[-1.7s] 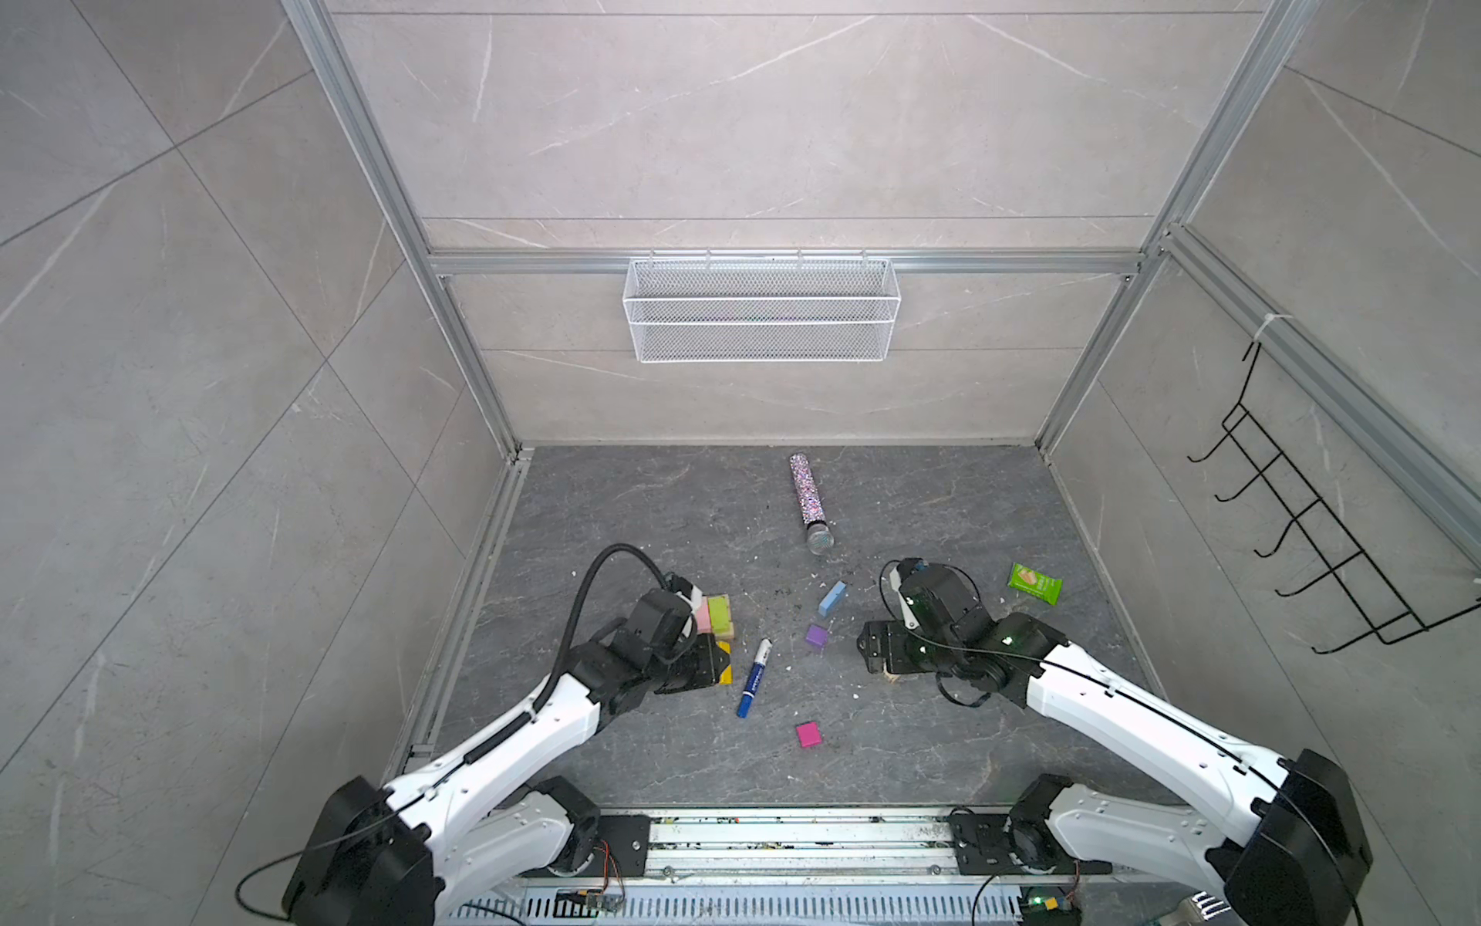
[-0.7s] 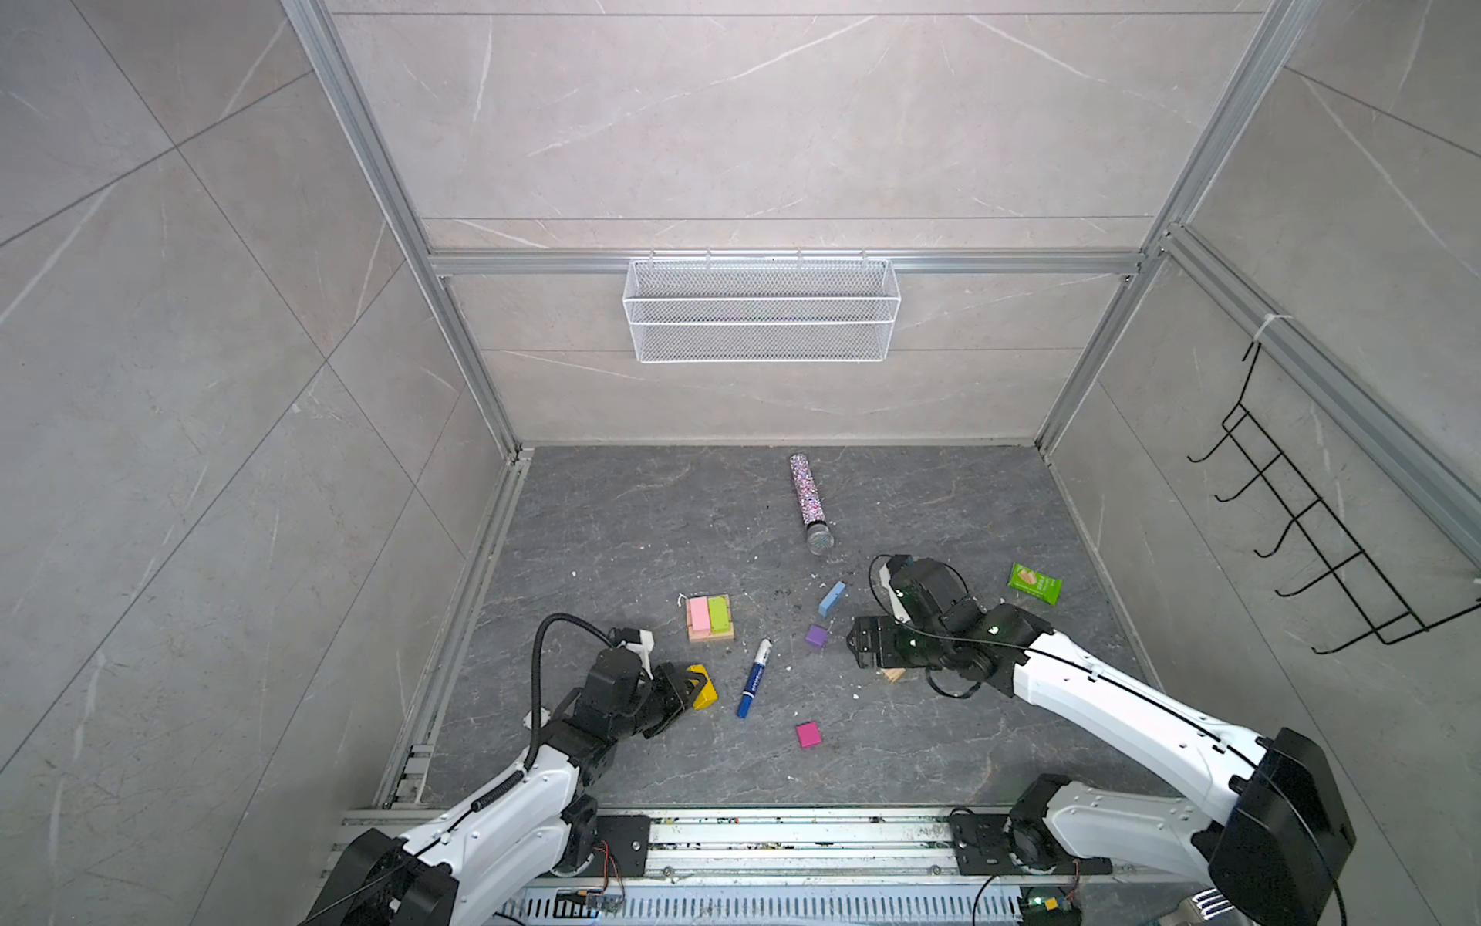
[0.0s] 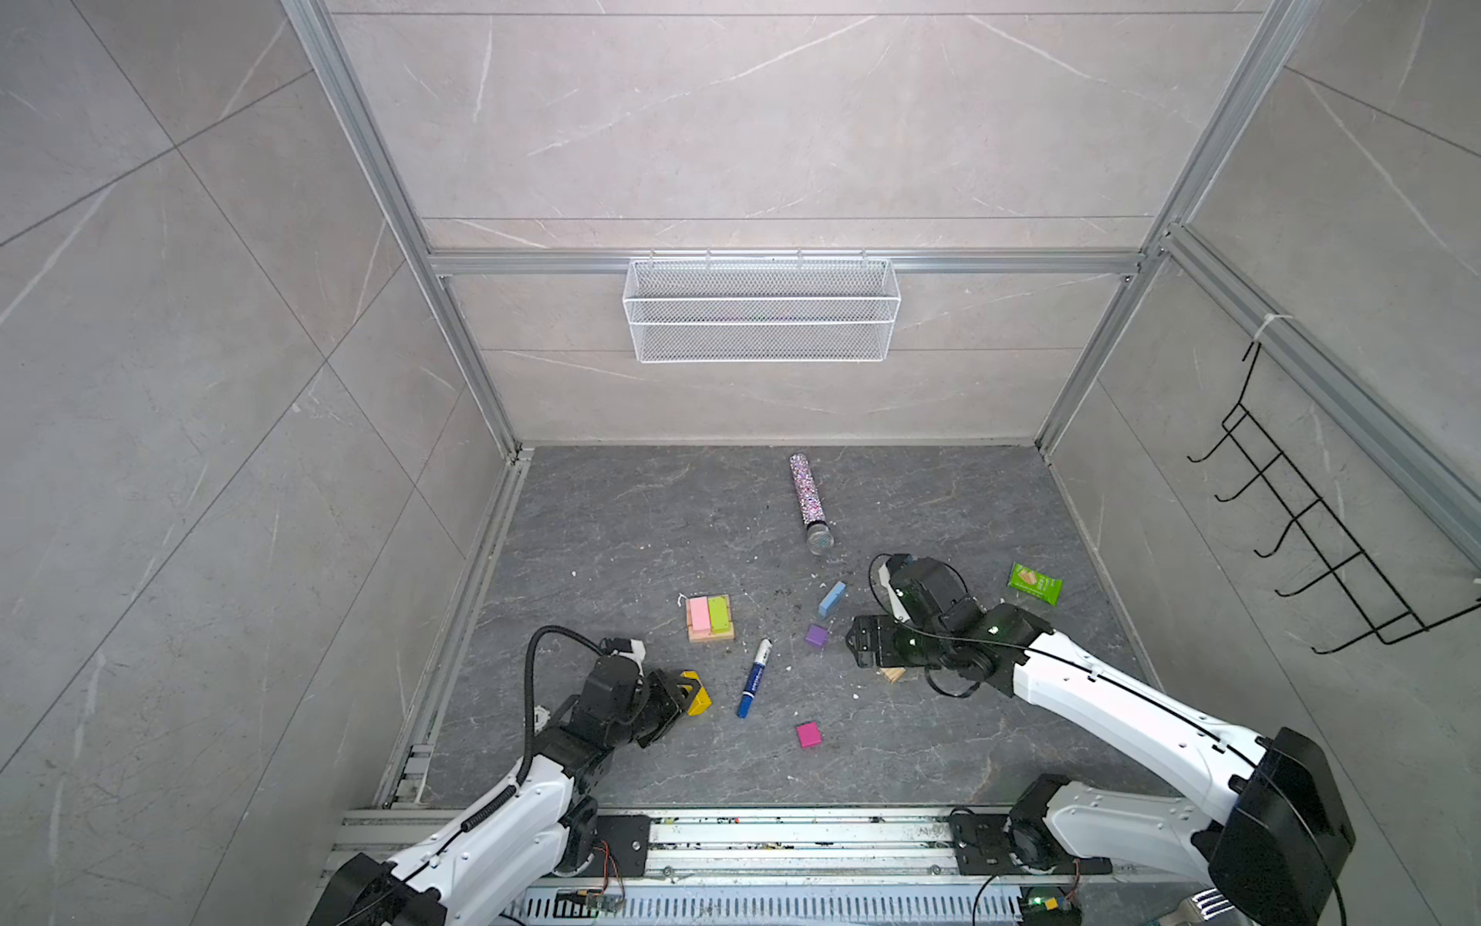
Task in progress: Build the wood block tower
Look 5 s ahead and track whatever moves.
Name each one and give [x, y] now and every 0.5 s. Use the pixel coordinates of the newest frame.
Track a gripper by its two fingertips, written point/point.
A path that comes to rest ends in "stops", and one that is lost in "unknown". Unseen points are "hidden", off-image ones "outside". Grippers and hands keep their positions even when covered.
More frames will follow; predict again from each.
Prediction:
yellow arch block: [694, 692] [691, 695] [692, 694] [699, 691] [707, 687] stops
robot's left gripper: [690, 693]/[697, 685] [687, 695]/[691, 689] [689, 692]/[693, 687] [698, 693]/[702, 687] [710, 681]/[714, 676] [719, 678]/[723, 673] [717, 682]/[721, 677] [721, 679]/[725, 673] [715, 688]/[725, 673] [706, 693]/[720, 671] [699, 695]/[725, 669]

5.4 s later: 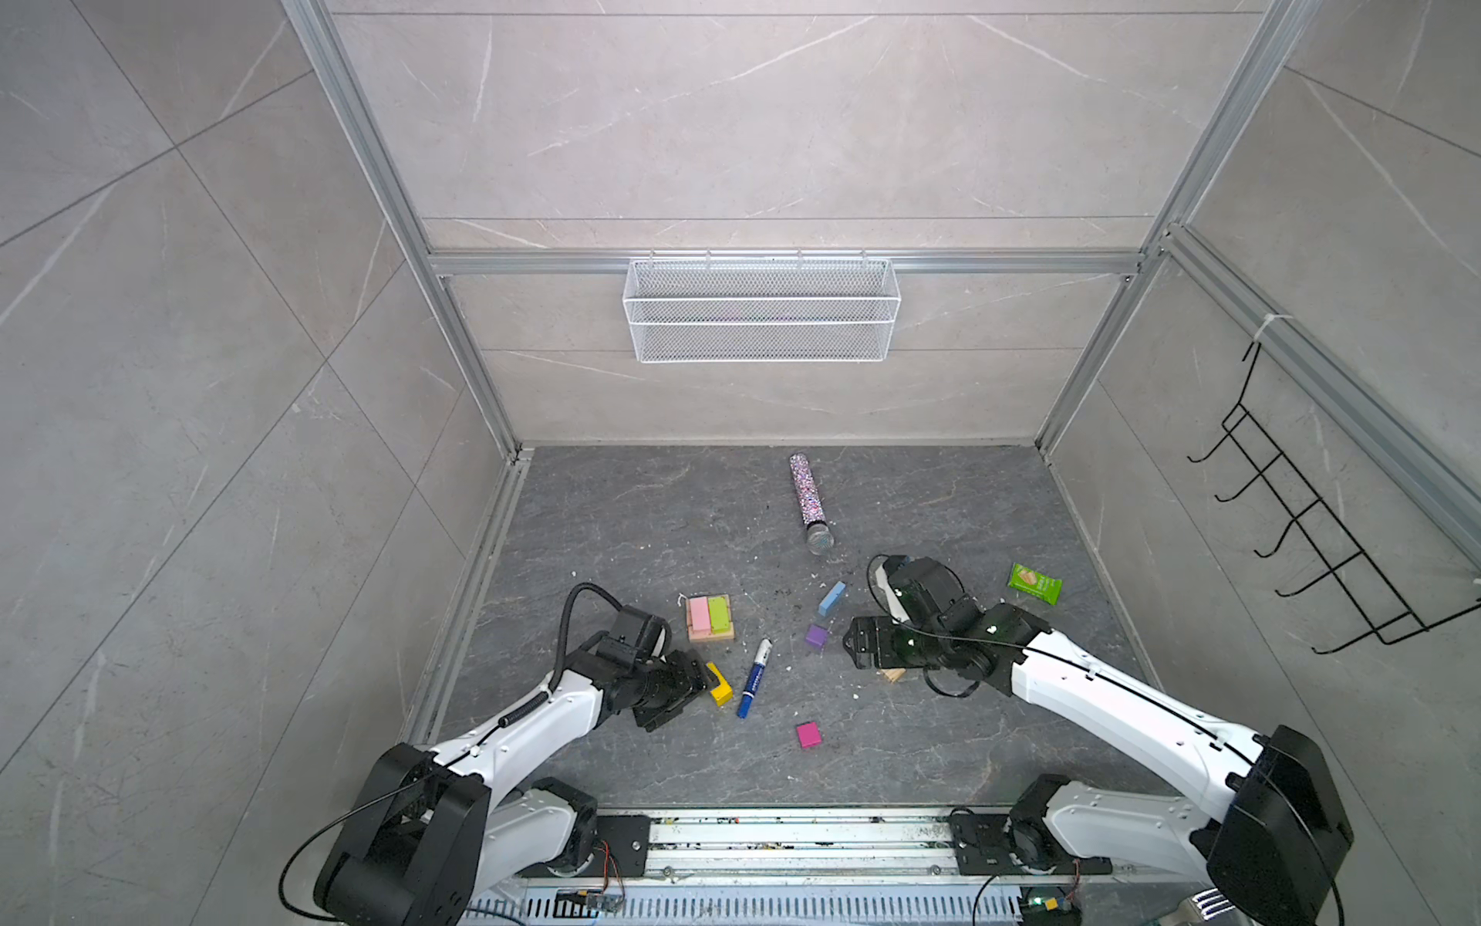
robot's left gripper: [681, 708]/[716, 683] [676, 708]/[722, 688] [697, 685]/[748, 689] [689, 657]/[739, 678] [691, 668]/[741, 691] [690, 670]/[739, 691] [684, 674]/[733, 691] [686, 681]/[734, 695] [689, 699]/[739, 703] [702, 702]/[749, 698] [716, 707]/[760, 696]

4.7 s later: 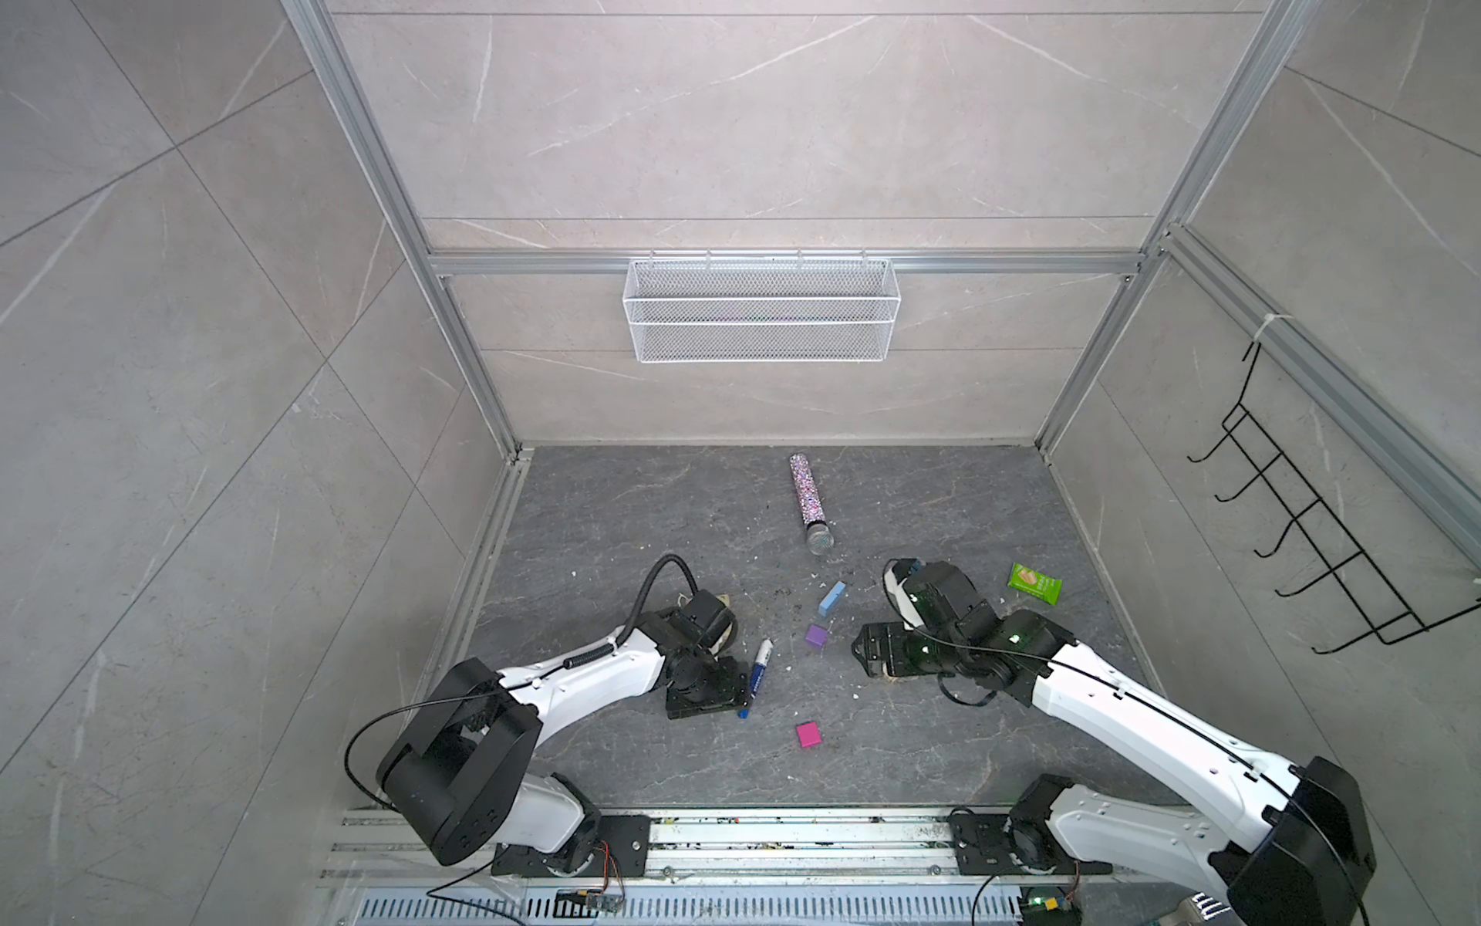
robot's left gripper: [704, 710]/[750, 702] [720, 702]/[763, 690] [727, 697]/[769, 683] [704, 666]/[754, 668] [692, 659]/[739, 673] [697, 666]/[742, 683] [698, 670]/[742, 687] [699, 673]/[739, 688] [700, 676]/[732, 686] [705, 652]/[740, 653] [695, 625]/[729, 621]

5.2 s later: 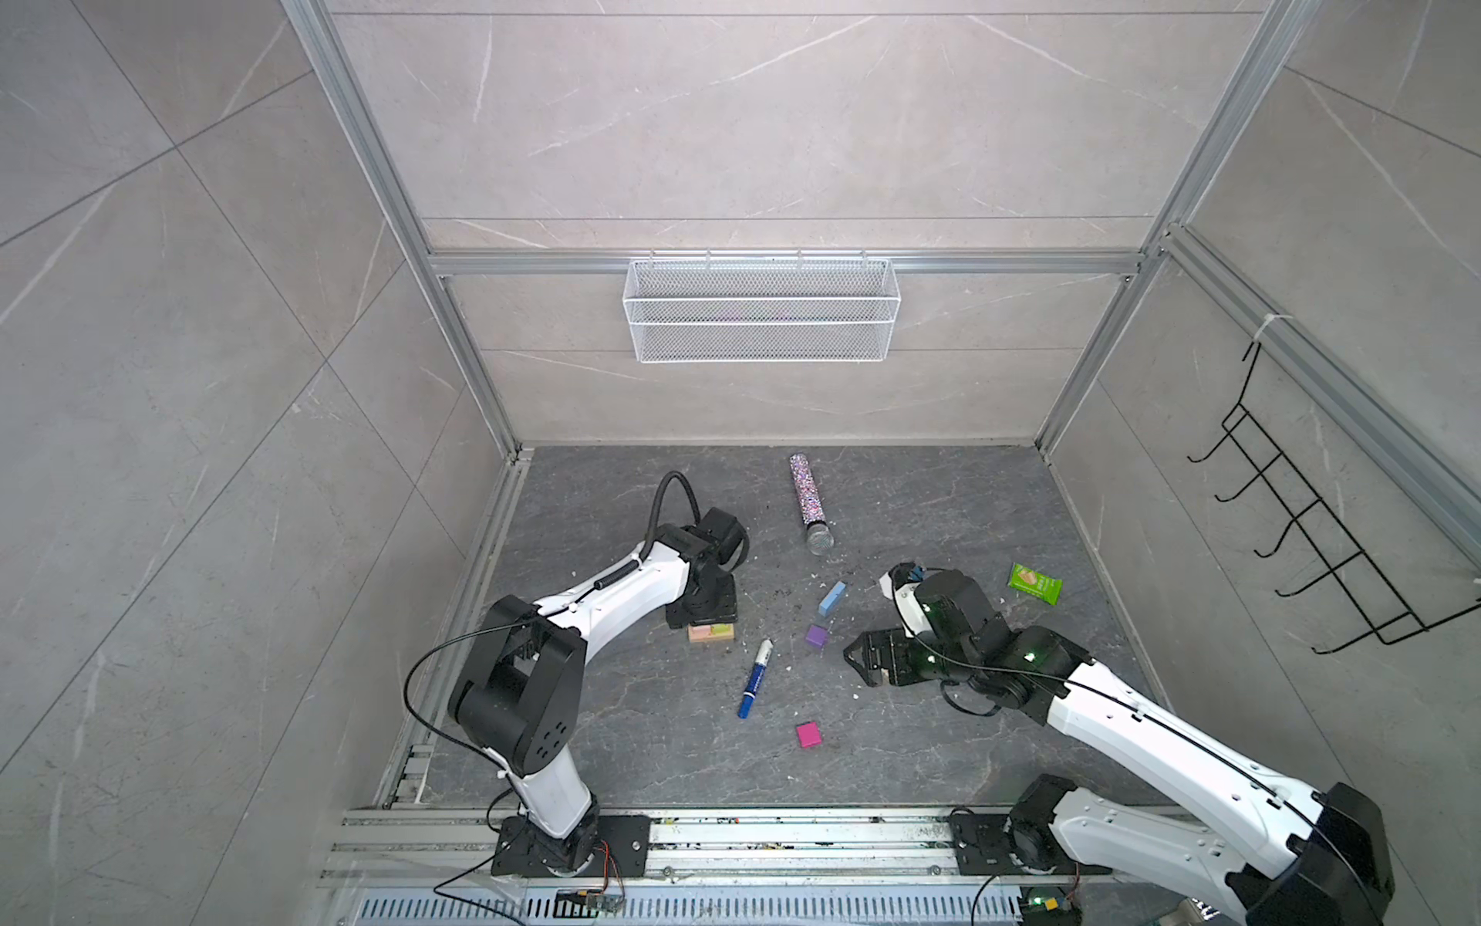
robot's left gripper: [692, 620]/[726, 616] [690, 617]/[723, 613] [695, 610]/[727, 607] [694, 610]/[726, 607] [692, 611]/[728, 607] [685, 612]/[735, 606] [676, 592]/[733, 583] [657, 616]/[717, 607] [642, 641]/[703, 632] stops
robot's right gripper: [846, 655]/[893, 648] [830, 664]/[879, 648] [827, 665]/[877, 647] [826, 665]/[876, 647] [826, 666]/[876, 648] [827, 665]/[878, 647] [836, 639]/[890, 632] [830, 610]/[869, 613] [827, 593]/[856, 601] [819, 588]/[842, 595] [822, 596]/[836, 601]

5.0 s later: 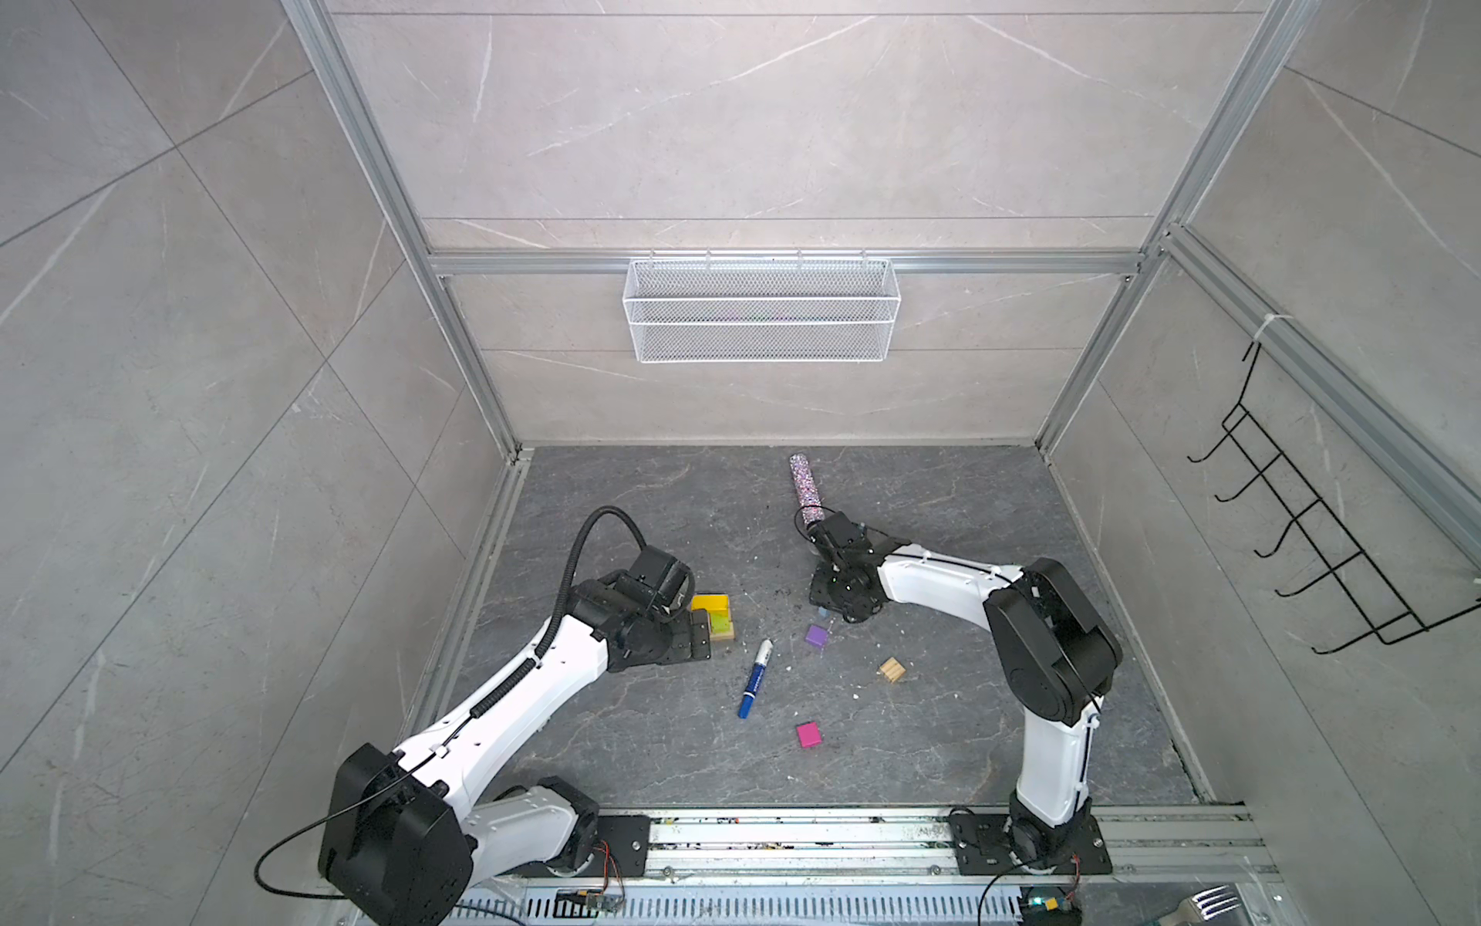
robot's left gripper: [641, 651]/[702, 642] [646, 652]/[706, 642] [653, 652]/[714, 644] [694, 623]/[753, 618] [693, 615]/[753, 613] [633, 628]/[696, 621] [631, 630]/[692, 624] [645, 633]/[702, 625] [642, 617]/[698, 612] stops
robot's right gripper: [822, 596]/[836, 601] [832, 602]/[852, 609] [849, 603]/[870, 611] [846, 601]/[889, 612] [824, 615]/[876, 621] [800, 605]/[847, 615] [798, 588]/[848, 589] [812, 592]/[860, 582] [818, 600]/[856, 592] stops

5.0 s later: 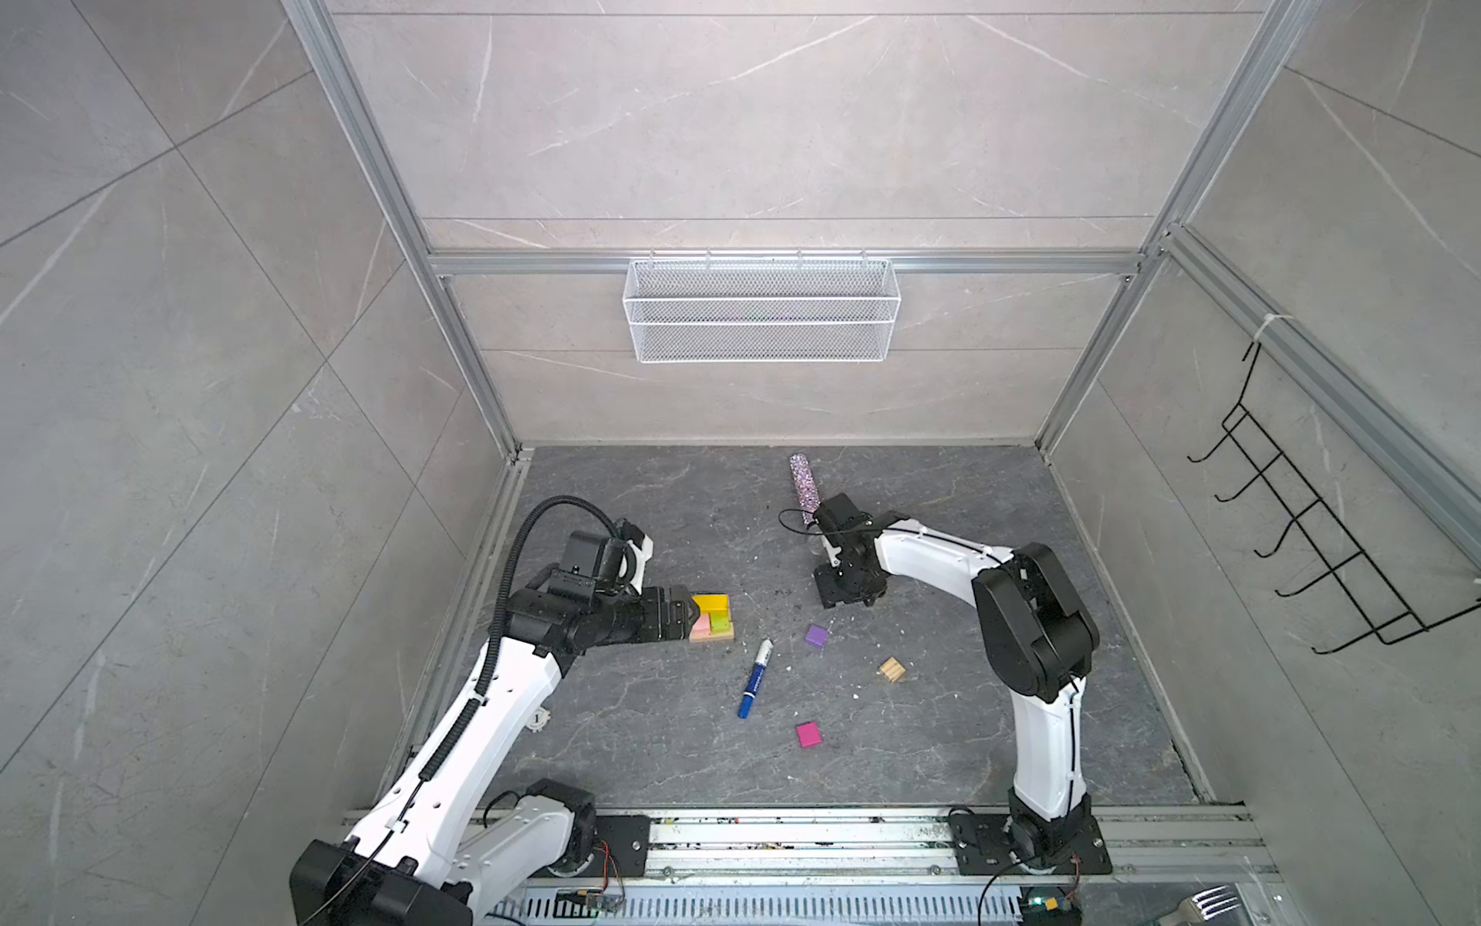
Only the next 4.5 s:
robot's left gripper: [641, 618]/[697, 612] [631, 616]/[687, 607] [614, 612]/[670, 597] stops
robot's right gripper: [828, 600]/[852, 594] [815, 599]/[840, 599] [772, 583]/[799, 582] [731, 592]/[758, 591] [701, 596]/[728, 594] [697, 599]/[723, 597] stops

